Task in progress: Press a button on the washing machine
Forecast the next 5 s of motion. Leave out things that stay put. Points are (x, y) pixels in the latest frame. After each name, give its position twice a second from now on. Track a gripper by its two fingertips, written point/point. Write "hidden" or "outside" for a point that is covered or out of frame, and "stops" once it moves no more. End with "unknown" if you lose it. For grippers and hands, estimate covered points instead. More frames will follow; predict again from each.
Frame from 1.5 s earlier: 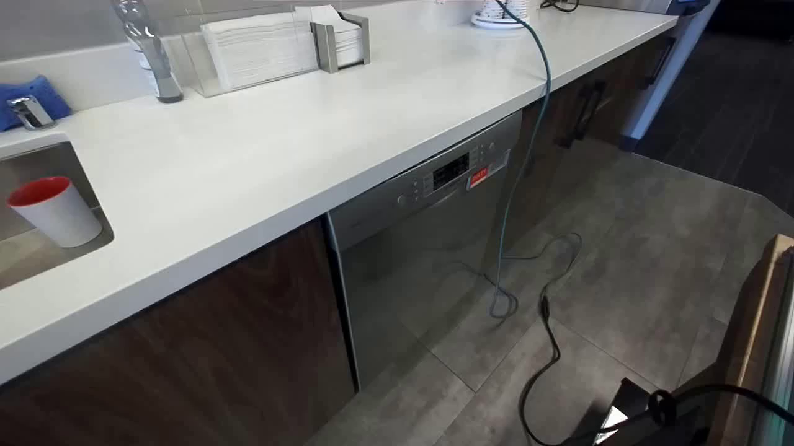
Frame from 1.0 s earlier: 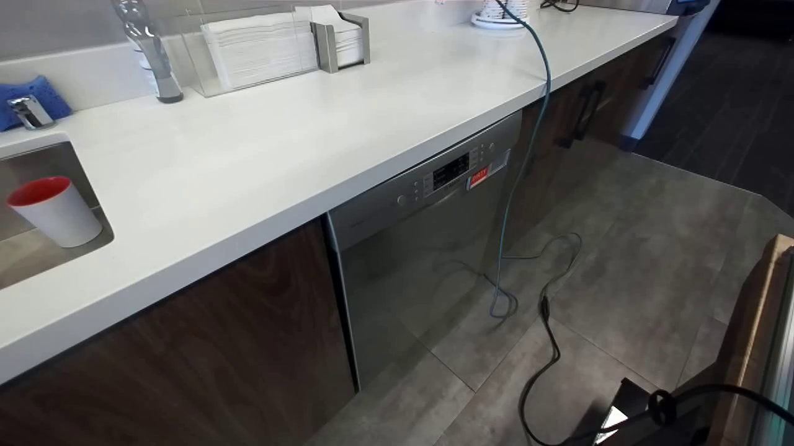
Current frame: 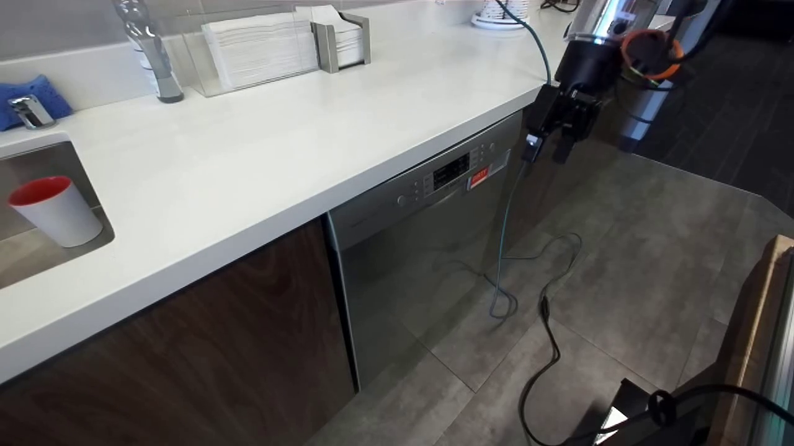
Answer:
gripper: (556, 161)/(529, 160) (552, 166)/(525, 167) (552, 166)/(526, 167) (541, 209)/(510, 207) (507, 213)/(475, 203) (479, 216)/(459, 206) (454, 214)/(451, 212) (440, 206)/(439, 205) (431, 199)/(431, 199) (424, 198)/(424, 198) (421, 198)/(421, 198)

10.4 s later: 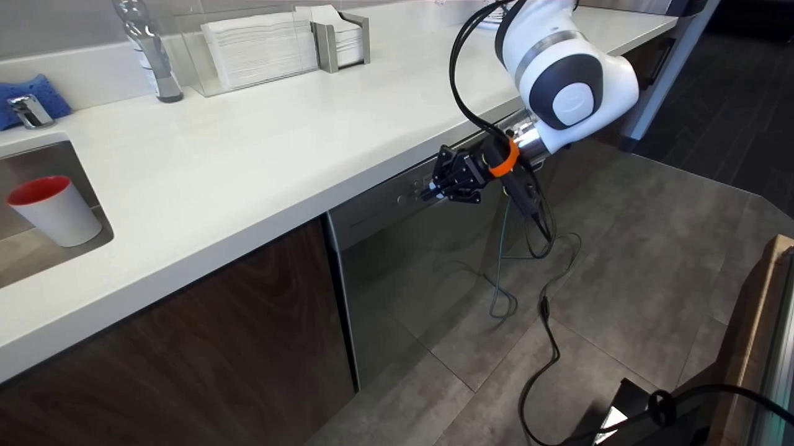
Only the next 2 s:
gripper: (423, 198)/(423, 198) (453, 207)/(438, 196) (488, 206)/(452, 193) (523, 221)/(484, 222) (535, 200)/(500, 211)

